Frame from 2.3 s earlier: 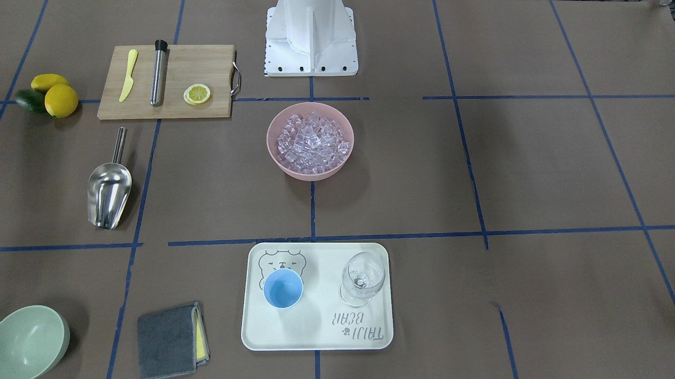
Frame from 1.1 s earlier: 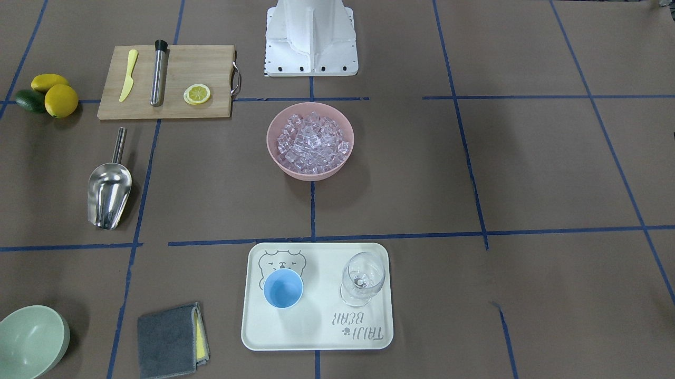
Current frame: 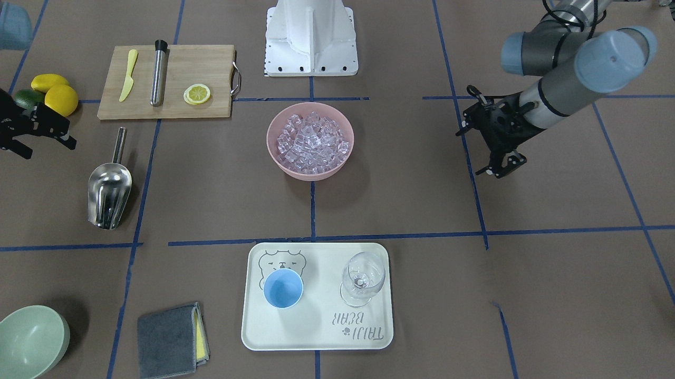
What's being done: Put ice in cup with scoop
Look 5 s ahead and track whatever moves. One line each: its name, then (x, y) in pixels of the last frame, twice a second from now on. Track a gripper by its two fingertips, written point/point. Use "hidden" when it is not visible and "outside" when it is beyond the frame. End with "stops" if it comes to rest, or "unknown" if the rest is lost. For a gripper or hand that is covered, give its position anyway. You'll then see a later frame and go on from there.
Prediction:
metal scoop: (110, 187) (110, 187) (110, 187) (110, 187) (110, 187) (110, 187) (110, 188) (109, 189) (108, 190) (123, 184) (158, 168)
robot's left gripper: (453, 172)/(438, 136) (385, 164)/(380, 133) (364, 154)/(363, 123) stops
robot's right gripper: (83, 146)/(43, 154) (110, 137)/(71, 143) (146, 131)/(108, 130) (128, 132)/(93, 131) (139, 141)/(105, 140) (148, 146)/(116, 146) (144, 150)/(122, 149) (133, 152)/(125, 152) (122, 153)/(114, 154) (122, 141)/(113, 143) (144, 131)/(136, 136)

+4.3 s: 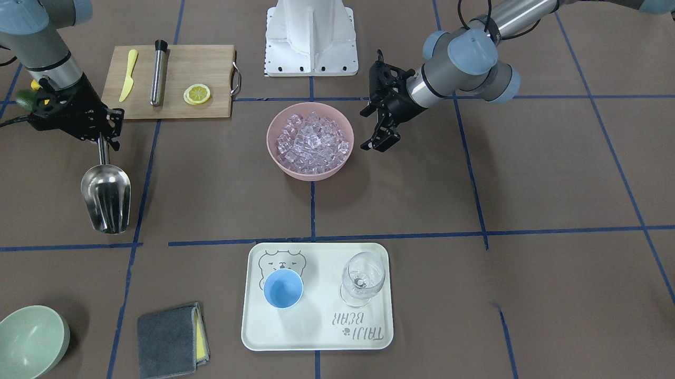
metal scoop: (107, 191) (142, 175) (178, 159) (211, 146) (242, 135) (252, 127) (259, 120) (265, 115) (269, 113) (272, 113) (281, 119)
robot's right gripper: (118, 147)/(110, 149) (133, 136)/(125, 139) (155, 127)/(148, 132) (185, 121)/(178, 127) (201, 112)/(195, 119) (209, 90)/(205, 97) (218, 89)/(214, 95) (223, 84)/(220, 91) (229, 83)/(227, 90) (234, 84)/(232, 90) (243, 94)/(242, 100)

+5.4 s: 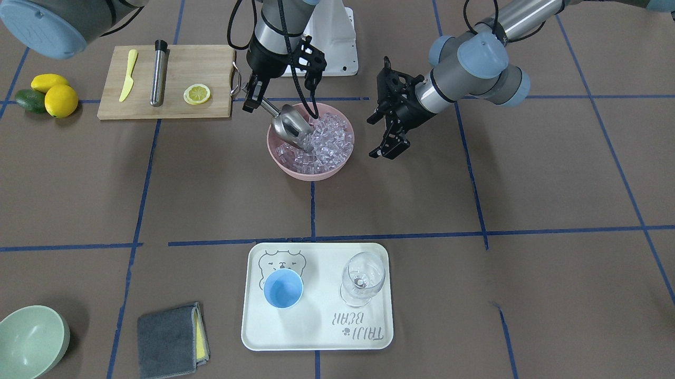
robot's right gripper: (250, 103)/(248, 110) (247, 111)/(245, 118) (246, 116)/(244, 123) (247, 118)/(245, 124) (245, 119)/(243, 125) (242, 119)/(240, 125) (243, 123)/(241, 131) (243, 123)/(241, 130) (244, 119)/(243, 126) (243, 118)/(241, 125) (240, 116)/(238, 124)

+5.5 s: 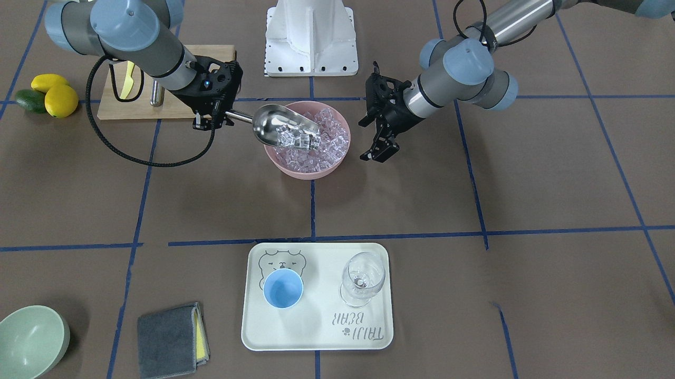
metal scoop: (280, 126) (273, 141) (266, 156) (255, 194) (245, 229) (247, 238) (249, 245) (248, 242) (247, 240) (250, 241) (212, 232)
portion of clear ice cubes: (297, 137) (290, 154) (282, 172) (268, 211) (257, 247) (258, 256) (259, 263) (257, 260) (261, 265) (283, 290) (285, 293)
robot's right gripper: (235, 116)/(232, 124) (237, 117)/(233, 124) (232, 127)/(227, 134) (222, 154)/(215, 160) (227, 182)/(218, 187) (228, 195)/(220, 200) (226, 192)/(217, 197) (221, 187)/(212, 193) (218, 184)/(209, 190) (219, 184)/(209, 190) (195, 171)/(186, 176)

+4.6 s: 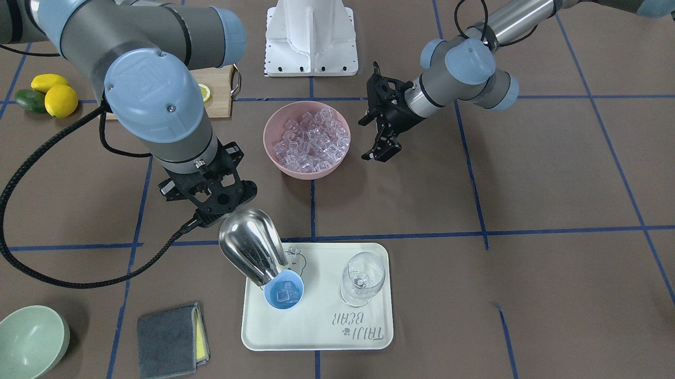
metal scoop: (250, 241) (207, 231) (165, 222) (123, 215) (86, 210) (84, 201) (85, 195) (92, 194) (99, 192) stops
robot's left gripper: (363, 158)/(360, 127) (365, 159)/(361, 127) (377, 166)/(371, 133) (415, 189)/(401, 155) (484, 203)/(462, 168) (560, 210)/(524, 180) (616, 203)/(575, 182) (643, 193)/(599, 175) stops
robot's right gripper: (219, 184)/(209, 190) (192, 168)/(182, 173) (163, 160)/(153, 162) (131, 166)/(121, 167) (103, 163)/(94, 164) (94, 157)/(85, 158) (110, 151)/(102, 152) (117, 152)/(109, 153) (123, 152)/(115, 153) (122, 155)/(115, 155) (129, 154)/(110, 154)

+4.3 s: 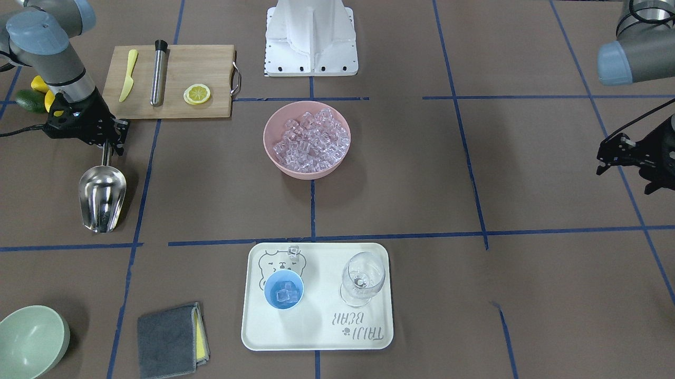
robot's left gripper: (643, 188)/(599, 171) (643, 189)/(599, 171) (644, 188)/(600, 171) outside/(634, 159) outside/(674, 134) outside outside outside outside outside outside
robot's right gripper: (122, 154)/(115, 154) (123, 155)/(115, 155) (136, 150)/(104, 151) (122, 148)/(86, 150) (57, 152)/(14, 156) outside outside outside outside stops

